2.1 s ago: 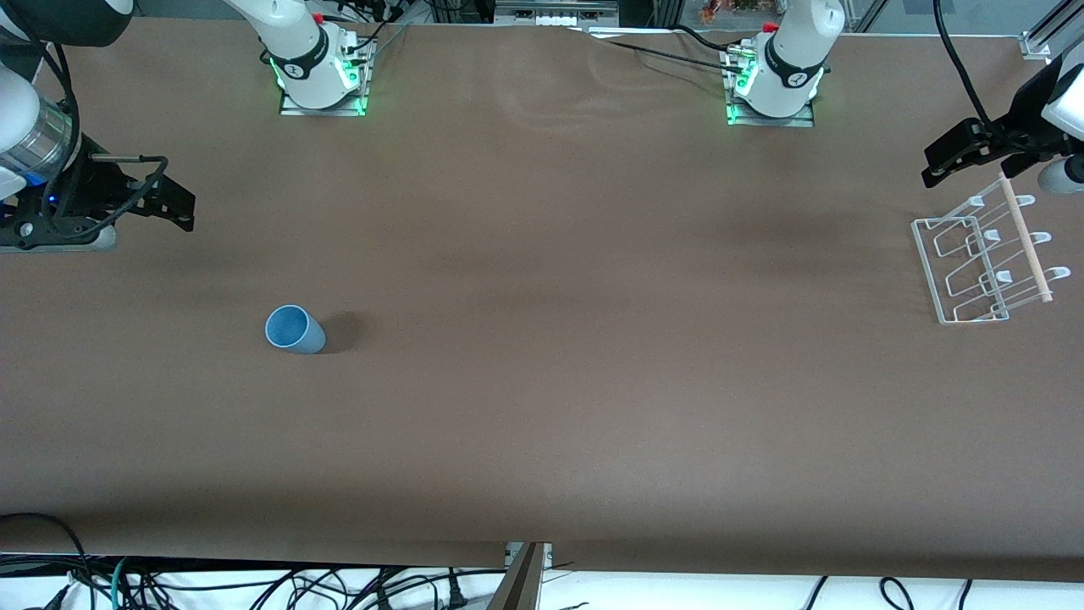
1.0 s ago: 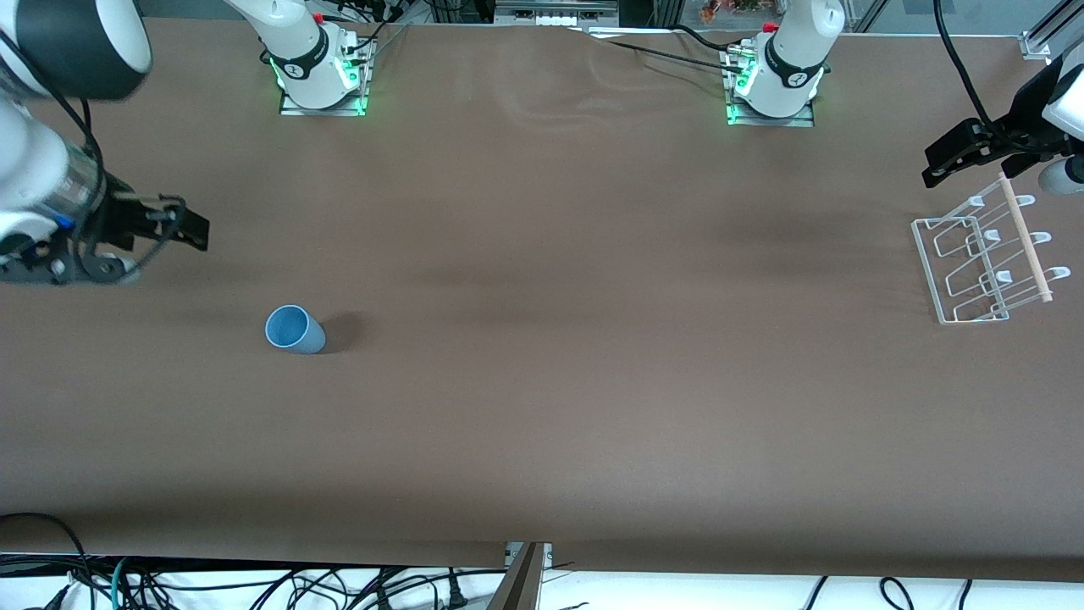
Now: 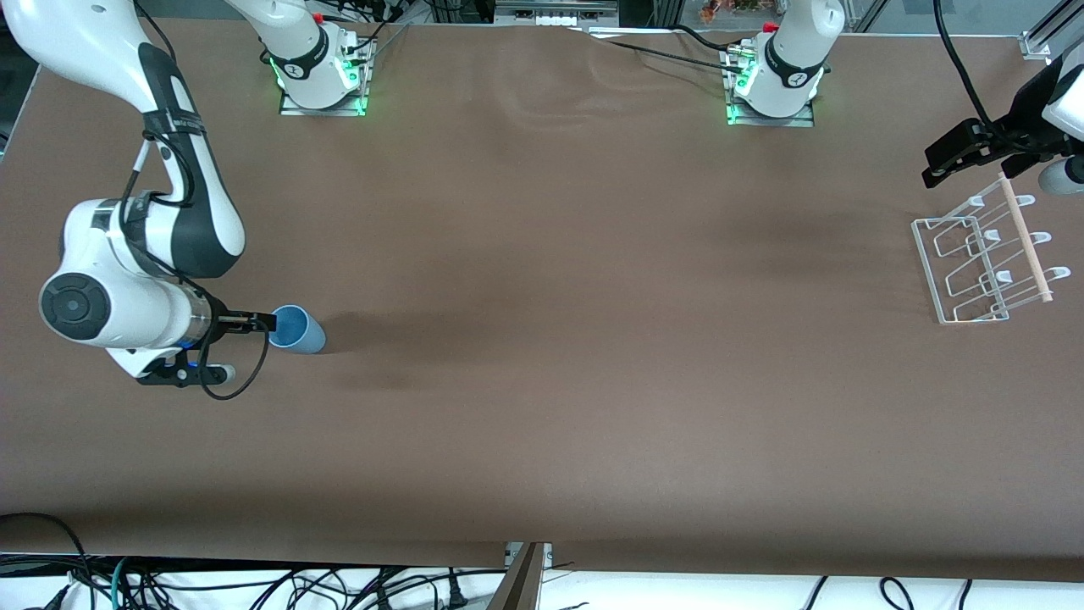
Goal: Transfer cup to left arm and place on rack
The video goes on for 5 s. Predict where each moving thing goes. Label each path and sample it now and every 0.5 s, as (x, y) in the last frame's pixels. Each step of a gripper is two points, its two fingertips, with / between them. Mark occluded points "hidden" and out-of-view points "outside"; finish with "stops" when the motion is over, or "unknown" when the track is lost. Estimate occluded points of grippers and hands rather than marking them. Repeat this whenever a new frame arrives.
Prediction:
blue plastic cup: (295, 329) (295, 329) (302, 332) (310, 337) (329, 341) (401, 337) (464, 326) (509, 314) (533, 306) (552, 298) (573, 289)
robot's left gripper: (928, 180)/(1001, 171) (926, 184)/(1000, 175) (926, 189)/(999, 180) (926, 189)/(999, 180) (925, 189)/(999, 179) (925, 189)/(999, 179) (927, 196)/(1001, 188) (845, 184)/(921, 186) (696, 218)/(756, 234) (668, 252)/(721, 287) (662, 289)/(688, 337)
robot's right gripper: (216, 324)/(267, 325) (240, 321)/(287, 321) (251, 326)/(291, 326) (282, 327)/(285, 328) (306, 339)/(308, 340) (397, 334)/(399, 335) (452, 322)/(454, 322) (493, 306)/(495, 306) (514, 299)/(516, 300) (529, 289)/(530, 290) (555, 280)/(557, 281)

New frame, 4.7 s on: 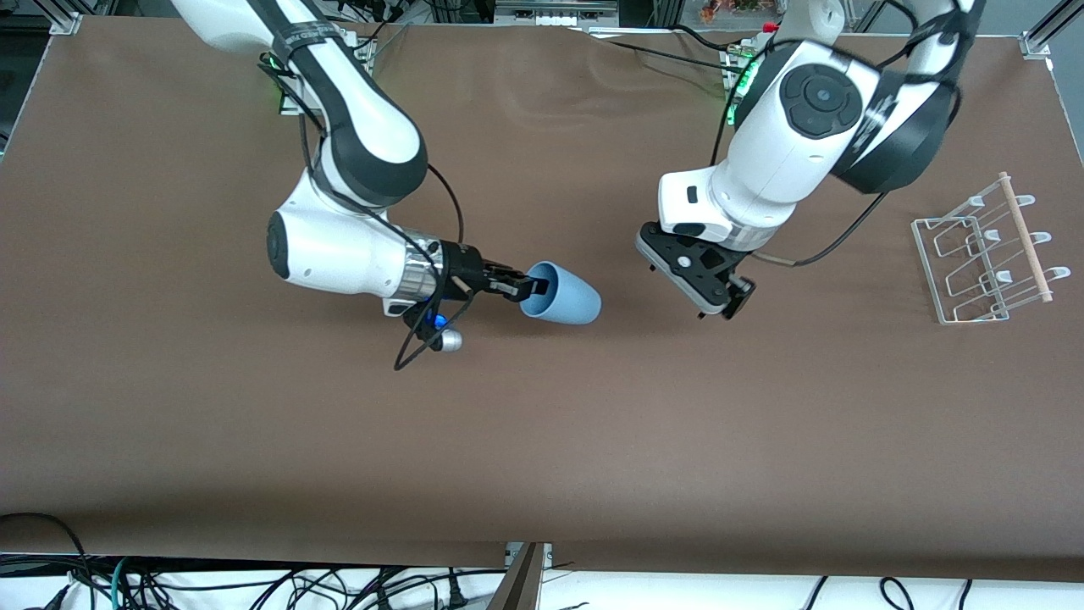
blue plastic cup: (561, 295) (582, 285) (595, 285) (596, 286) (596, 286) (646, 290) (696, 294) (727, 297) hidden hidden (1028, 171)
robot's left gripper: (656, 269)/(699, 312) (663, 295)/(683, 342) (631, 282)/(646, 328) (609, 277)/(624, 324) (598, 284)/(612, 326) (598, 289)/(610, 324) (640, 300)/(656, 336) (796, 246)/(817, 282) (962, 196)/(988, 226) (1049, 153)/(1079, 183) (1022, 151)/(1050, 178)
robot's right gripper: (543, 286)/(545, 287) (563, 275)/(565, 276) (575, 276)/(577, 277) (578, 276)/(580, 277) (580, 277)/(582, 278) (578, 276)/(586, 280) (516, 288)/(546, 309) (402, 306)/(444, 319) (242, 310)/(295, 313) (135, 256)/(204, 262) (100, 232)/(174, 234)

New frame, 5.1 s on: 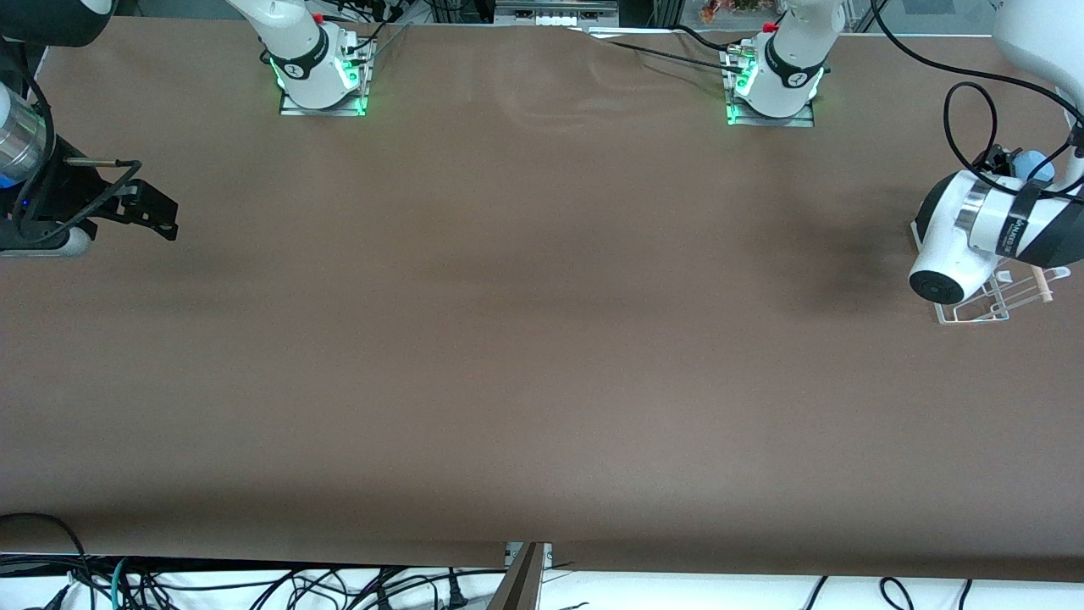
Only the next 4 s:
blue plastic cup: (1028, 171) (1020, 176) (1022, 178) (1022, 178) (993, 192) (962, 208) (948, 215) stops
robot's left gripper: (1021, 151)/(1050, 178) (1012, 154)/(1041, 180) (1017, 155)/(1046, 181) (1014, 156)/(1043, 181) (1019, 159)/(1064, 194) (980, 191)/(1035, 224) (921, 216)/(984, 242) (868, 217)/(943, 231) (905, 206)/(979, 208)

